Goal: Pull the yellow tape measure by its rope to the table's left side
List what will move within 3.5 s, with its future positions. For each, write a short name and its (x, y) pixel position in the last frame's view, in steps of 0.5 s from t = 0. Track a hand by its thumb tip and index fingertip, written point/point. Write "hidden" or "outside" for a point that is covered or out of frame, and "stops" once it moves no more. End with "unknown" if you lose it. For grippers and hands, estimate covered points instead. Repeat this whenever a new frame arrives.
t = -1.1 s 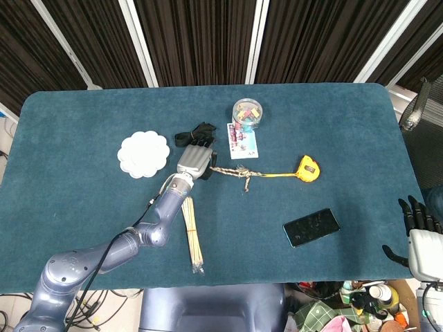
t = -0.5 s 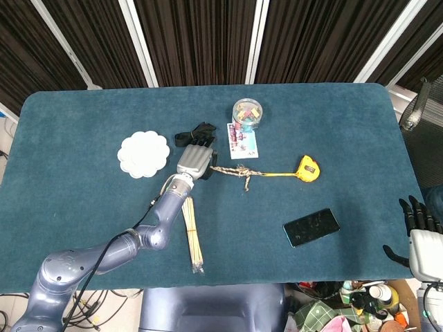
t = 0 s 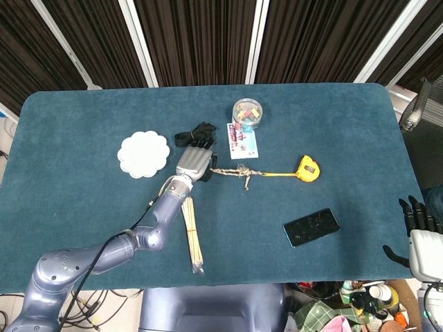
yellow tape measure with rope: (307, 170) (307, 170) (273, 172) (206, 178) (153, 189) (139, 192) stops
left robot hand: (211, 171)/(213, 168) (211, 174)/(213, 171) (174, 165)/(175, 163) (98, 175)/(100, 172) (34, 193)/(35, 190) (48, 190)/(52, 173) (86, 185)/(95, 146) (89, 190)/(98, 147)

